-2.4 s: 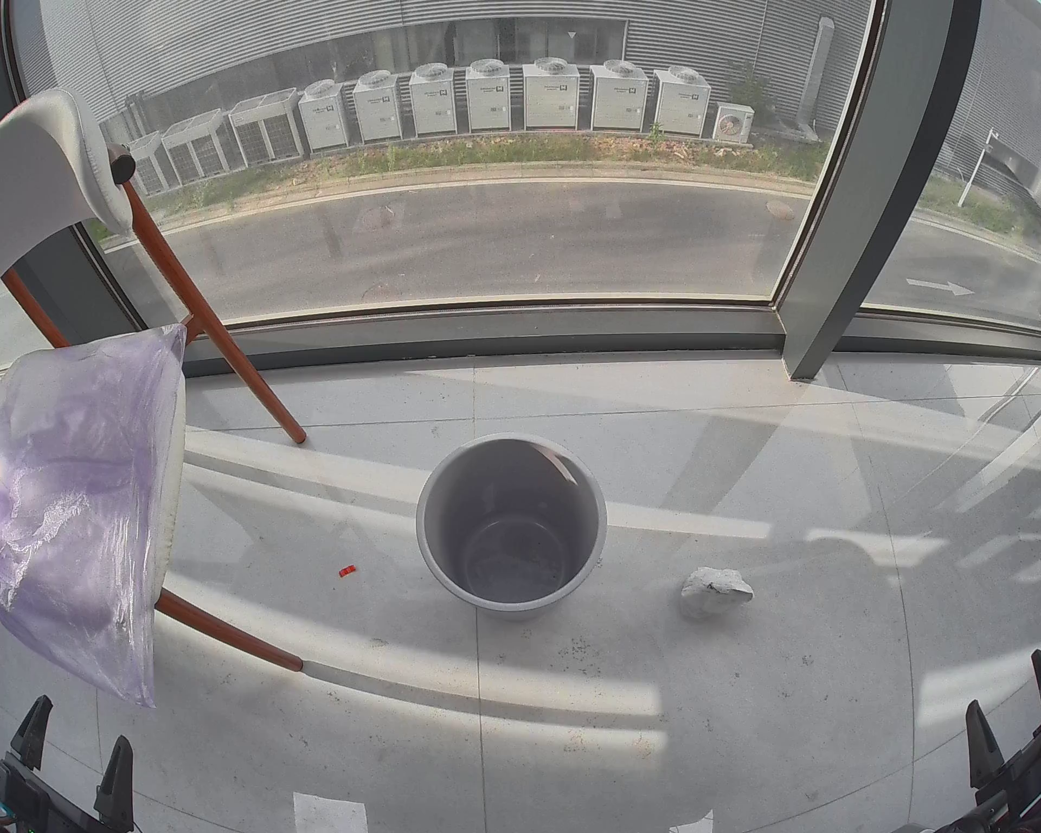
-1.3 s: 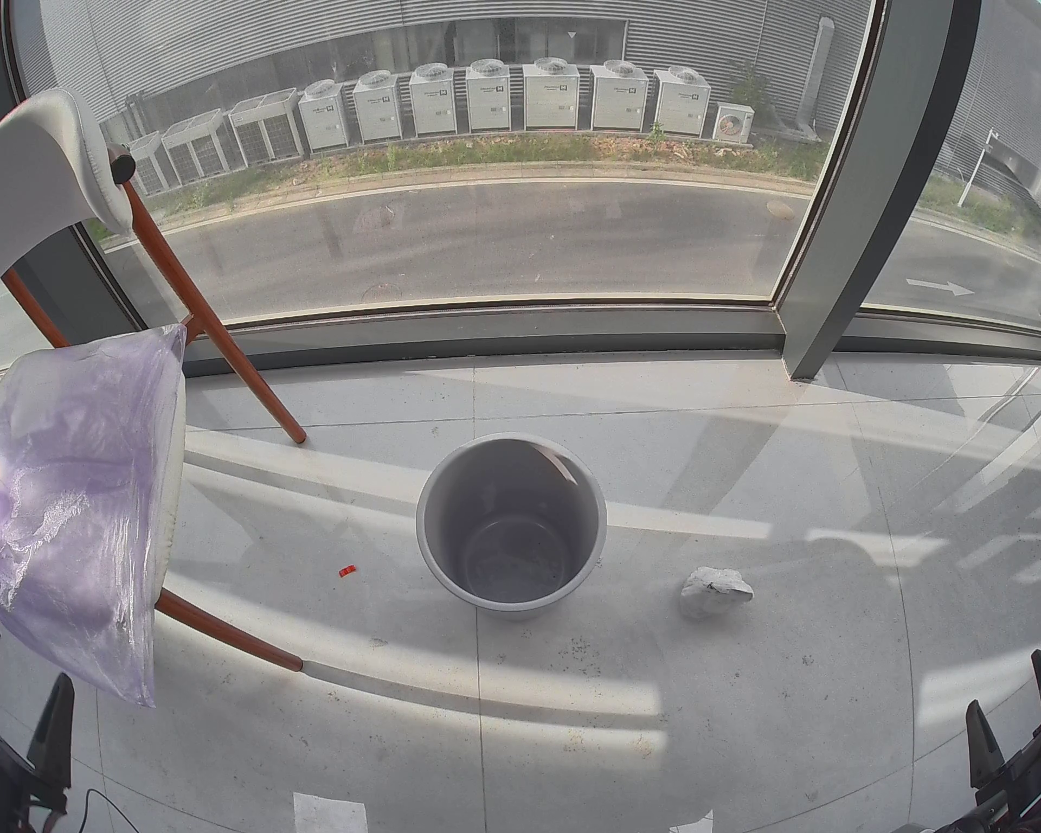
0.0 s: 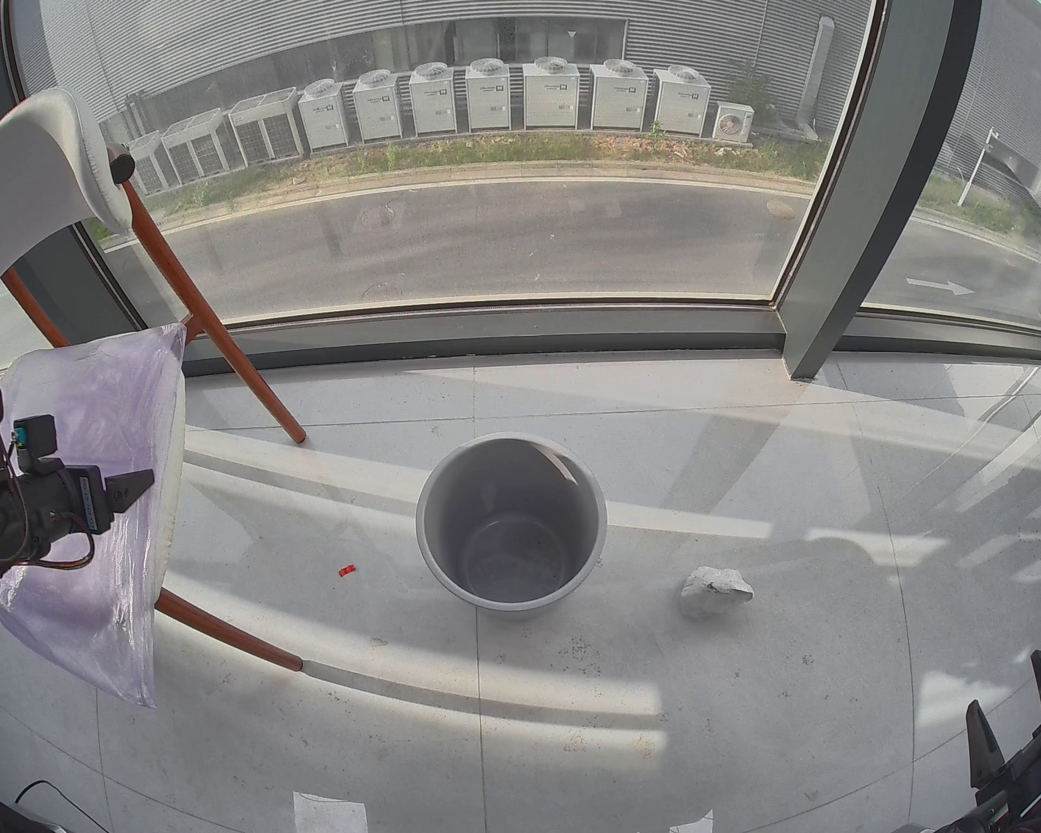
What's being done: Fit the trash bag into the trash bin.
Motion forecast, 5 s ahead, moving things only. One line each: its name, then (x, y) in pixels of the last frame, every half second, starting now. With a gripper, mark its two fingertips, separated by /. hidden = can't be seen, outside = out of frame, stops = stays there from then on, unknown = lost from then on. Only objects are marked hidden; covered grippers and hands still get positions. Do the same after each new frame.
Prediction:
purple plastic trash bag: (78, 501) (78, 501) (78, 501) (85, 507) (76, 499) (90, 483) (184, 486) (376, 469) (513, 447) (564, 407) (504, 423)
robot's left gripper: (86, 475)/(148, 475) (109, 475)/(179, 494) (129, 488)/(200, 510) (151, 498)/(155, 499) (119, 468)/(123, 468) (110, 433)/(113, 433) (217, 391)/(219, 392) (469, 334)/(472, 336) (558, 344)/(561, 346) (521, 381)/(525, 383) (411, 380)/(414, 381)

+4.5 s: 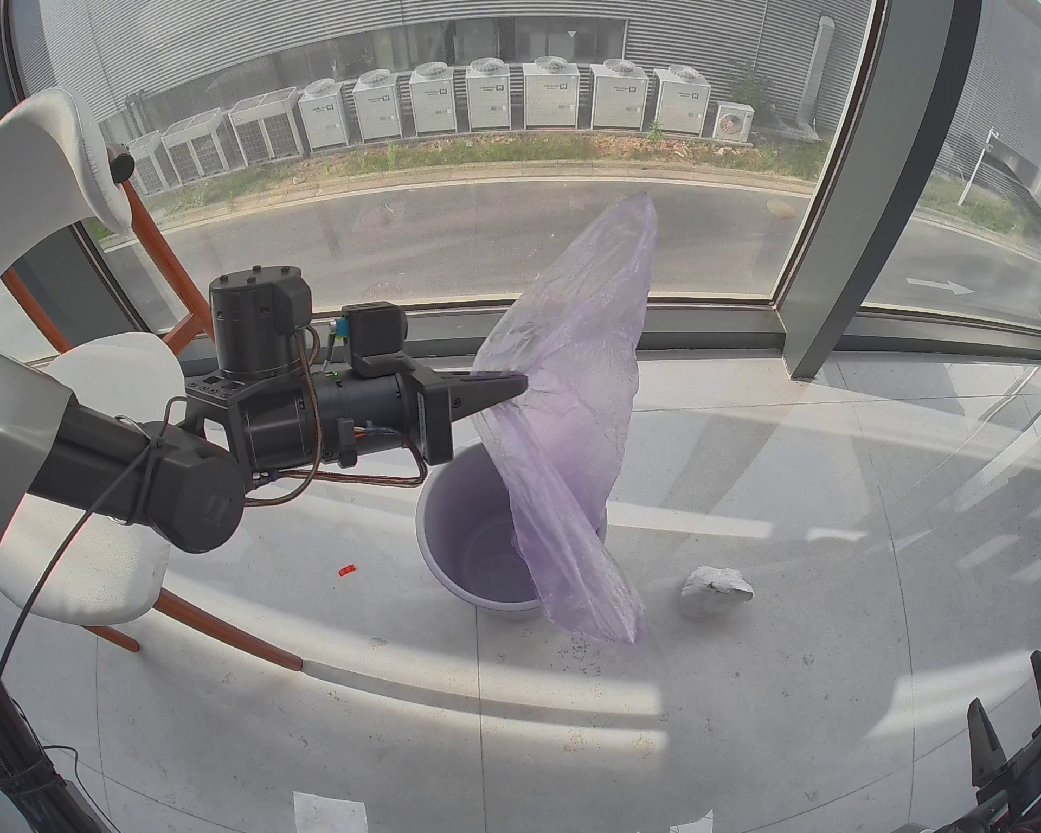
purple plastic trash bag: (564, 407) (504, 423) (479, 464) (464, 486) (458, 496) (452, 506) (451, 515) (439, 527) (436, 531) stops
gray round trash bin: (511, 527) (511, 527) (511, 527) (511, 540) (511, 562) (511, 582) (511, 595) stops
robot's left gripper: (521, 381)/(525, 383) (411, 380)/(414, 381) (371, 415)/(374, 417) (356, 441)/(360, 443) (354, 441)/(358, 443) (359, 439)/(362, 441) (365, 450)/(369, 453) (344, 497)/(348, 501) (345, 509)/(348, 513) (338, 500)/(342, 504) (342, 525)/(345, 529)
robot's right gripper: (976, 700)/(1032, 658) (976, 700)/(1032, 658) (976, 700)/(1032, 658) (974, 702)/(1032, 659) (1015, 659)/outside (963, 525)/(992, 519) (777, 407)/(831, 427) (703, 394)/(706, 396) (578, 459)/(581, 460) (556, 579)/(560, 580) (663, 422)/(666, 424)

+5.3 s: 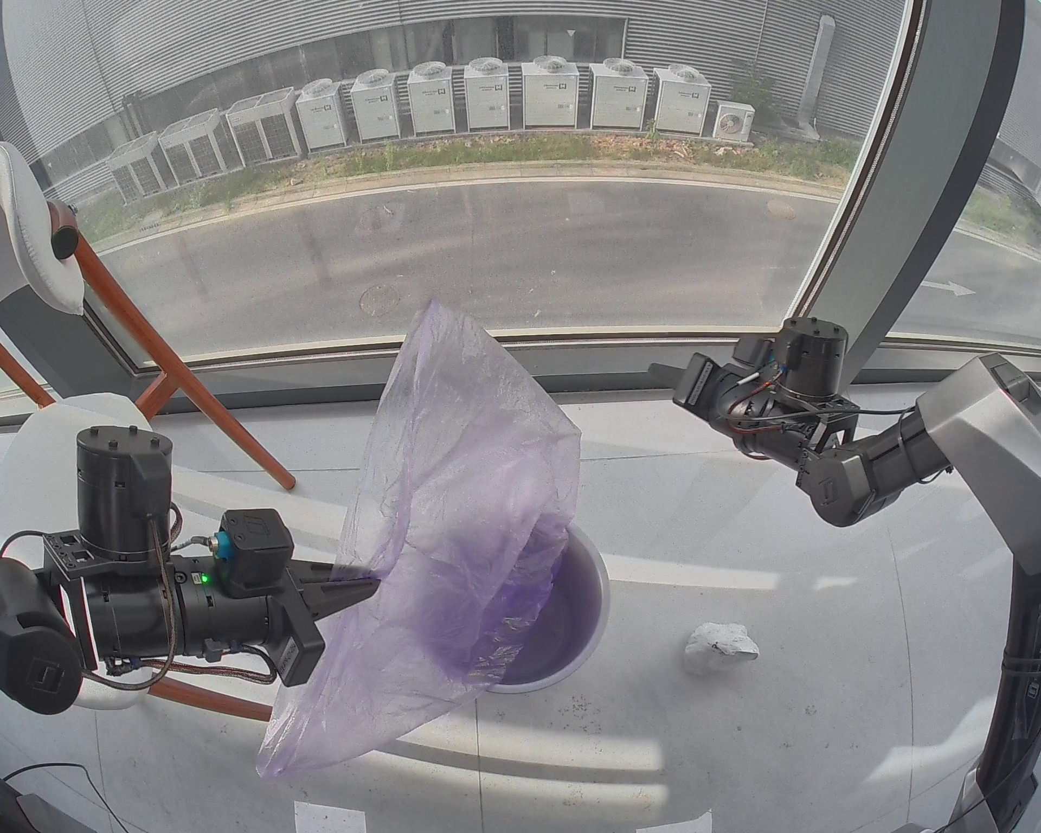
purple plastic trash bag: (439, 545) (449, 552) (428, 589) (427, 589) (449, 568) (464, 564) (464, 574) (467, 580) (469, 585) stops
robot's left gripper: (371, 577)/(374, 582) (386, 592)/(389, 598) (384, 570)/(388, 575) (410, 513)/(414, 518) (426, 458)/(430, 461) (474, 481)/(478, 483) (481, 519)/(485, 522) (475, 534)/(479, 537) (479, 533)/(483, 536) stops
robot's right gripper: (652, 371)/(654, 373) (575, 413)/(578, 414) (517, 531)/(520, 532) (507, 572)/(510, 571) (574, 501)/(578, 502) (660, 460)/(663, 461) (548, 485)/(610, 540) (527, 468)/(592, 542) (518, 459)/(580, 533) (516, 491)/(565, 544) (517, 535)/(521, 538)

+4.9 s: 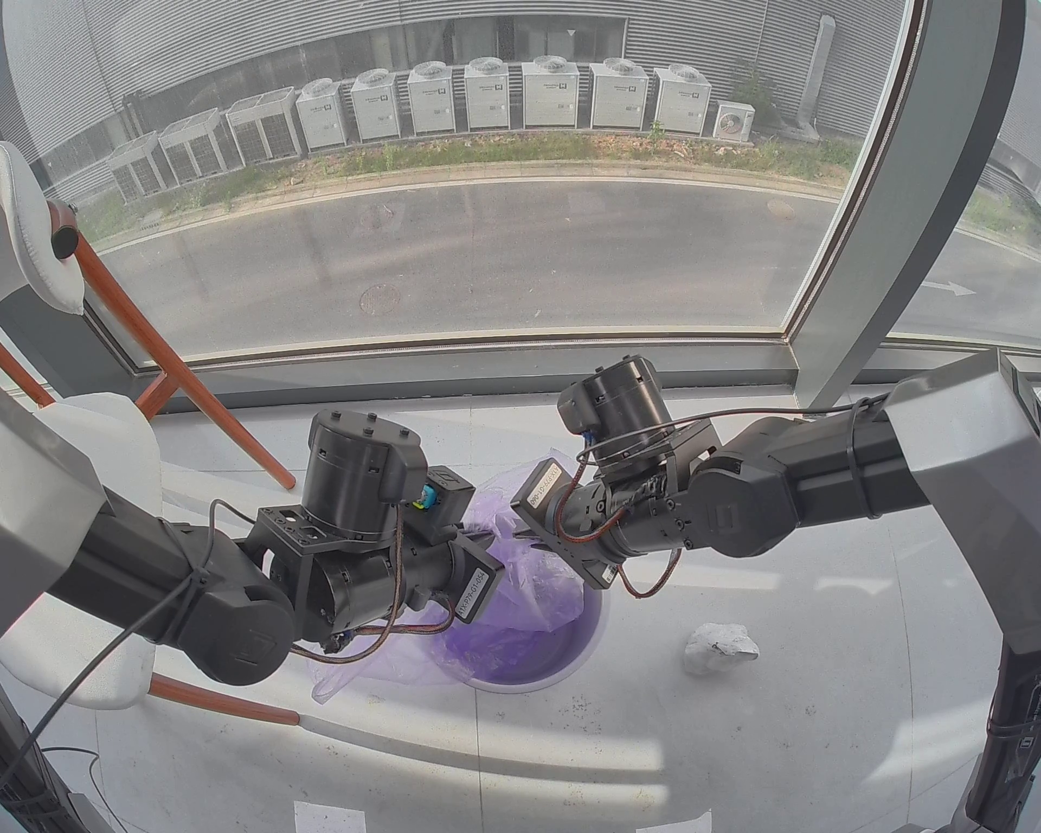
purple plastic trash bag: (473, 586) (473, 586) (472, 586) (474, 583) (484, 567) (494, 551) (503, 545) (507, 578) (516, 579) (510, 562) (506, 558)
robot's left gripper: (485, 535)/(489, 538) (457, 514)/(540, 559) (428, 490)/(520, 520) (428, 507)/(518, 538) (443, 504)/(448, 505) (426, 475)/(430, 475) (370, 464)/(374, 464) (382, 531)/(386, 531) (393, 534)/(396, 534) (376, 501)/(380, 501) (366, 500)/(370, 500)
robot's right gripper: (519, 534)/(522, 537) (543, 553)/(547, 555) (545, 599)/(549, 601) (541, 617)/(545, 619) (578, 623)/(582, 624) (656, 567)/(659, 566) (654, 547)/(657, 547) (647, 596)/(649, 595) (649, 596)/(651, 596) (657, 559)/(660, 559) (659, 528)/(662, 529)

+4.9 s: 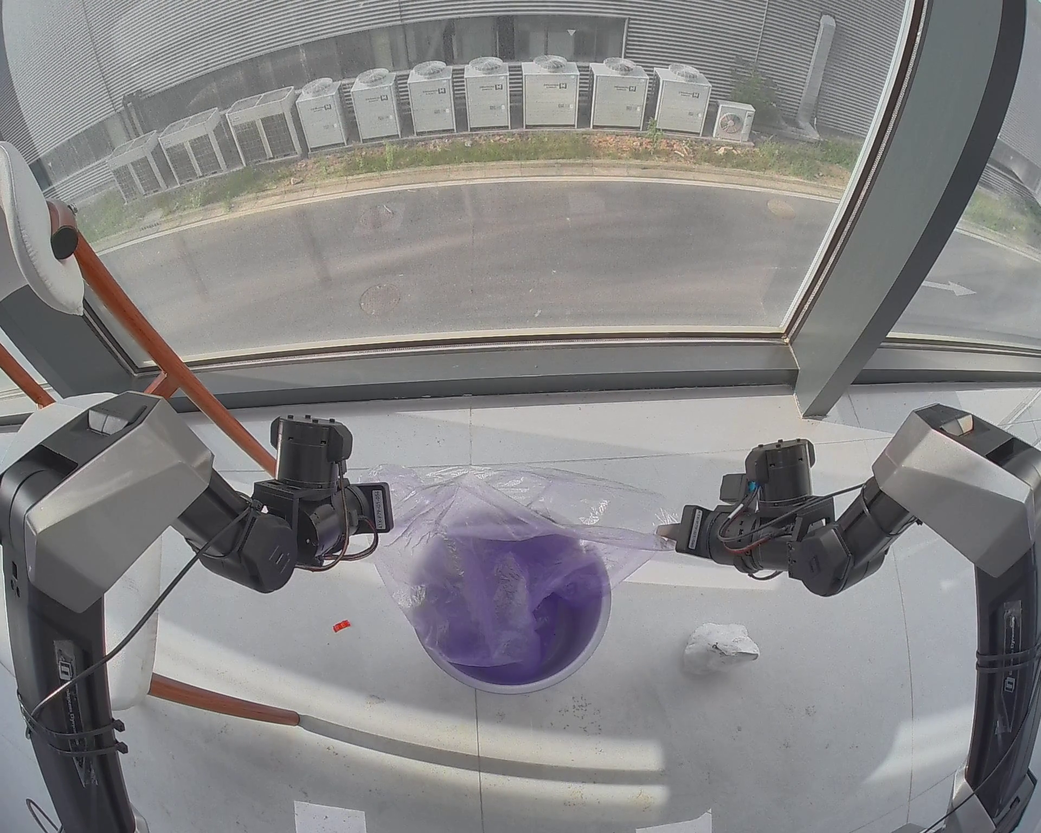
purple plastic trash bag: (506, 558) (504, 556) (505, 574) (506, 588) stops
robot's left gripper: (365, 499)/(369, 499) (368, 503)/(372, 503) (362, 538)/(366, 537) (351, 570)/(354, 570) (354, 594)/(357, 595) (349, 604)/(353, 604) (322, 599)/(382, 602) (308, 597)/(375, 582) (326, 557)/(386, 523) (326, 552)/(385, 517) (356, 547)/(418, 515)
robot's right gripper: (660, 535)/(663, 535) (653, 518)/(656, 518) (651, 547)/(654, 548) (658, 587)/(660, 588) (660, 589)/(662, 589) (646, 598)/(681, 591) (635, 522)/(680, 562) (543, 444)/(593, 516) (494, 506)/(552, 567) (513, 560)/(518, 565) (512, 595)/(515, 598)

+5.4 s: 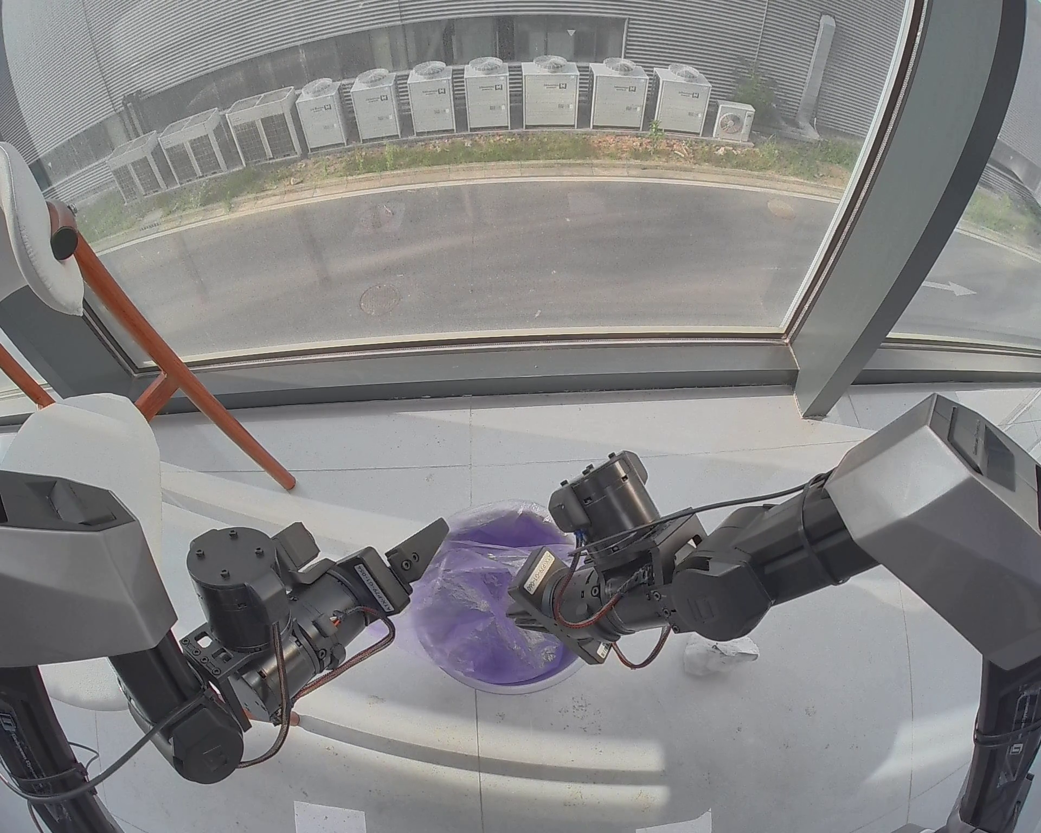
robot's left gripper: (375, 557)/(440, 527) (374, 557)/(439, 527) (377, 550)/(441, 518) (385, 596)/(448, 563) (392, 642)/(453, 587) (444, 634)/(509, 553) (419, 713)/(498, 647) (458, 664)/(462, 661) (428, 685)/(431, 682) (425, 701)/(428, 698) (408, 725)/(411, 723)
robot's right gripper: (512, 617)/(517, 621) (476, 532)/(531, 599) (498, 512)/(545, 576) (531, 570)/(533, 573) (533, 639)/(537, 640) (533, 701)/(537, 702) (529, 698)/(534, 698) (523, 702)/(527, 703) (560, 685)/(565, 686) (540, 634)/(619, 667) (600, 632)/(661, 656)

